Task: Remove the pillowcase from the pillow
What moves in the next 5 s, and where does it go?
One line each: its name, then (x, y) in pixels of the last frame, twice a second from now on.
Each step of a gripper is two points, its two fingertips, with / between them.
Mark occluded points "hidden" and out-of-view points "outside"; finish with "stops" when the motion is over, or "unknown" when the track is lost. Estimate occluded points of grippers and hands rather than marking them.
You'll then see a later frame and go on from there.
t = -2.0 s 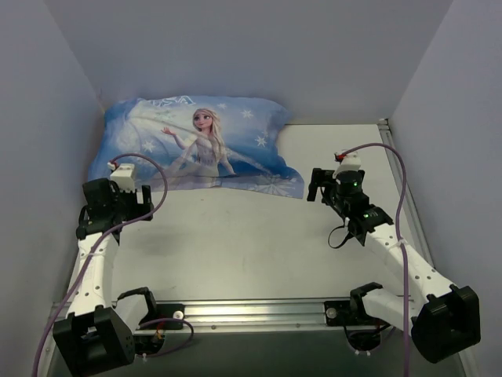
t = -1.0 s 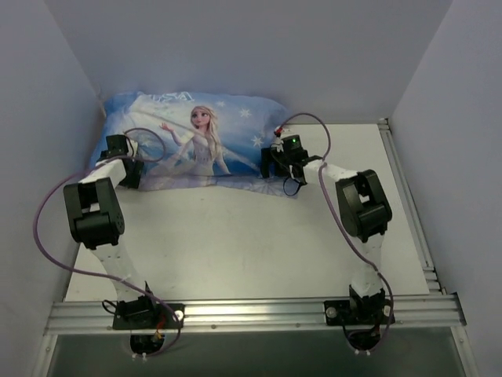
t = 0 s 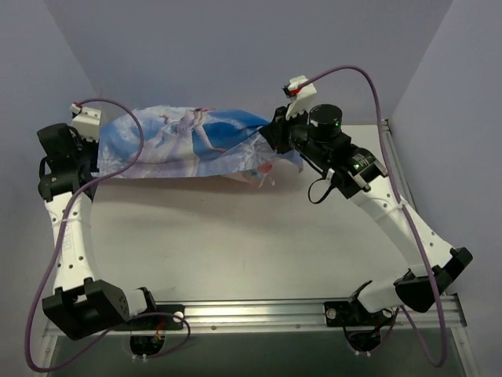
blue and pink pillowcase: (196, 145) (251, 169) (263, 196) (244, 192) (230, 184) (218, 181) (217, 179) (210, 179) (206, 181) (206, 181) (202, 178)
white pillow: (192, 141) (247, 174) (256, 191) (236, 187) (221, 171) (208, 168) (208, 167) (206, 167) (203, 168) (202, 168) (195, 170)
robot's left gripper: (84, 155)/(90, 156) (71, 123)/(110, 137) (156, 153)/(178, 167) (169, 186)/(182, 196) (172, 138)/(196, 156) (239, 168)/(255, 186) (242, 168)/(242, 168) (188, 157)/(203, 168) (265, 162)/(276, 189) (262, 186)/(263, 189) (244, 184)/(244, 184)
robot's right gripper: (261, 128)/(261, 128) (244, 68)/(244, 68) (331, 143)/(331, 143) (305, 160)/(314, 168) (310, 135)/(328, 142) (273, 160)/(287, 166) (291, 179)/(291, 179) (291, 196)/(291, 196) (281, 198)/(281, 198) (286, 196)/(286, 196) (292, 167)/(292, 167)

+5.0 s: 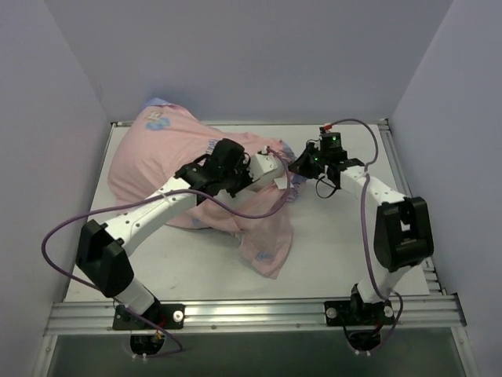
blue and pink pillowcase: (202, 178) (187, 183) (180, 181) (176, 180) (163, 171) (158, 170) (159, 175) (155, 178) (151, 183) stops
white pillow: (195, 170) (181, 173) (177, 169) (173, 167) (164, 159) (162, 158) (165, 164) (162, 170) (157, 176) stops
robot's left gripper: (243, 183)/(243, 183) (222, 169)/(222, 169) (226, 145)/(226, 145) (225, 145)/(226, 145) (215, 138)/(215, 138) (196, 114)/(196, 114) (208, 130)/(208, 130) (211, 140)/(211, 140) (201, 134)/(224, 150) (162, 182)/(184, 199) (172, 200)/(179, 205)
robot's right gripper: (291, 168)/(291, 168) (278, 169)/(278, 169) (280, 142)/(299, 149) (234, 177)/(241, 178) (242, 188)/(244, 189) (263, 225)/(264, 225) (235, 147)/(258, 148) (200, 166)/(223, 164) (205, 180)/(206, 180) stops

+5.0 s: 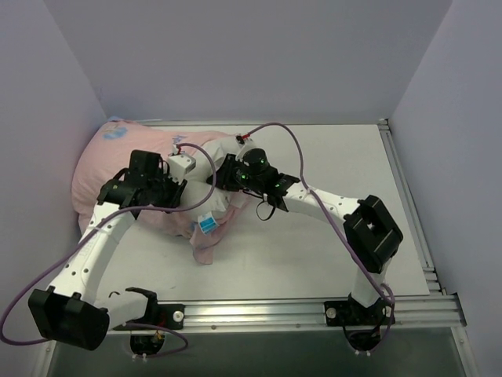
blue and pink pillowcase: (151, 183) (151, 180) (172, 175) (181, 172) (177, 171) (168, 178) (159, 189) (155, 205) (153, 211) (144, 212) (150, 203)
white pillow: (158, 177) (161, 175) (193, 178) (207, 185) (202, 195) (200, 199) (199, 203) (199, 210) (198, 213) (190, 215) (193, 210)
robot's left gripper: (173, 201)/(179, 205) (167, 201)/(167, 201) (157, 193)/(157, 193) (157, 198)/(161, 199) (206, 152)/(221, 174) (244, 170)/(244, 170) (200, 151)/(200, 151) (199, 151)/(199, 151) (202, 147)/(202, 147) (175, 136)/(198, 152) (162, 207)/(174, 219)
robot's right gripper: (207, 180)/(208, 180) (212, 175)/(213, 175) (250, 190)/(251, 190) (256, 225)/(257, 225) (243, 240)/(244, 240) (245, 241)/(246, 241) (257, 237)/(258, 237) (264, 222)/(284, 223) (235, 186)/(258, 182) (227, 199)/(227, 199) (235, 196)/(235, 196)

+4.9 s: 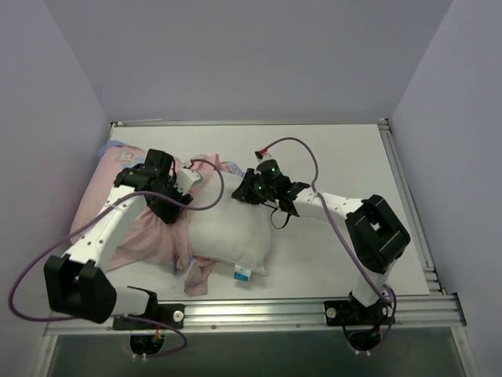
blue and pink pillowcase: (144, 210) (181, 156) (173, 157) (171, 158) (168, 155) (170, 155) (170, 156) (188, 159) (195, 160) (195, 167) (193, 170)
white pillow: (191, 214) (206, 185) (206, 183) (206, 182) (202, 180) (203, 182) (205, 176) (224, 182) (233, 195) (240, 210) (239, 212)
robot's left gripper: (161, 209)/(173, 221) (156, 151)/(178, 166) (150, 204)/(168, 222) (182, 220)/(194, 238) (176, 211)/(176, 212) (177, 208)/(177, 208) (172, 203)/(173, 203) (154, 177)/(155, 177) (149, 172)/(153, 173) (174, 142)/(193, 164) (233, 164)/(233, 164)
robot's right gripper: (234, 195)/(235, 195) (239, 187)/(240, 187) (246, 175)/(247, 175) (249, 175)/(252, 176) (226, 176)/(250, 167) (193, 217)/(213, 200) (211, 195)/(212, 195) (251, 192)/(252, 192) (267, 222)/(268, 222) (252, 251)/(253, 251) (254, 249)/(255, 249)

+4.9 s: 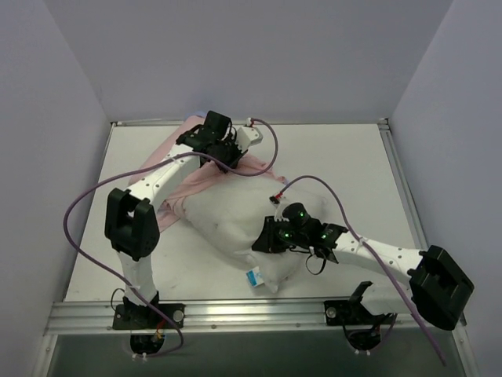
blue and pink pillowcase: (197, 169) (167, 179) (153, 204) (154, 207) (153, 202) (155, 195) (155, 186) (135, 177) (120, 186) (113, 192) (135, 192)
white pillow: (241, 213) (230, 207) (223, 217) (224, 220) (220, 216) (219, 212) (214, 207) (189, 204) (176, 196) (177, 185) (206, 173)
robot's left gripper: (235, 167)/(235, 168) (183, 138)/(183, 138) (171, 158)/(171, 158) (166, 150)/(182, 157) (120, 205)/(147, 219) (148, 226)/(148, 226) (127, 205)/(127, 205) (102, 181)/(102, 181) (120, 147)/(120, 147) (128, 150)/(128, 150) (129, 173)/(129, 173)
robot's right gripper: (253, 249)/(254, 249) (258, 246)/(258, 246) (252, 218)/(271, 216) (213, 211)/(238, 202) (212, 206)/(228, 200) (214, 198)/(224, 195) (246, 187)/(252, 186) (292, 197)/(292, 197) (205, 207)/(228, 183) (184, 195)/(203, 171) (227, 184)/(228, 183)

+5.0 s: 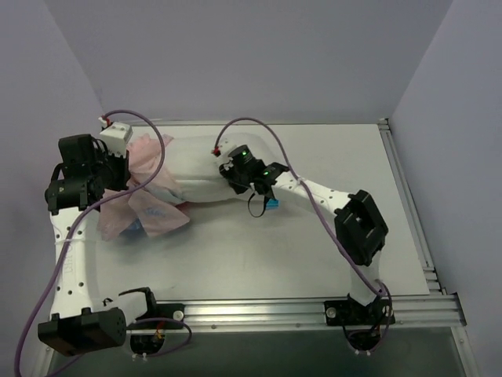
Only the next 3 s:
blue and pink pillowcase: (136, 192) (170, 183) (157, 196) (114, 222) (128, 188) (152, 147) (178, 143)
white pillow: (208, 172) (235, 167) (276, 183) (294, 187) (291, 169) (288, 169) (286, 169)
robot's left gripper: (128, 176)/(128, 176) (125, 192)/(125, 192) (70, 187)/(70, 187) (85, 167)/(85, 167) (84, 114)/(84, 114) (132, 60)/(132, 60) (141, 103)/(167, 114)
robot's right gripper: (233, 183)/(234, 182) (293, 177)/(294, 176) (341, 173)/(342, 173) (362, 172)/(363, 173) (360, 148)/(362, 148) (357, 167)/(359, 168) (347, 165)/(371, 175)

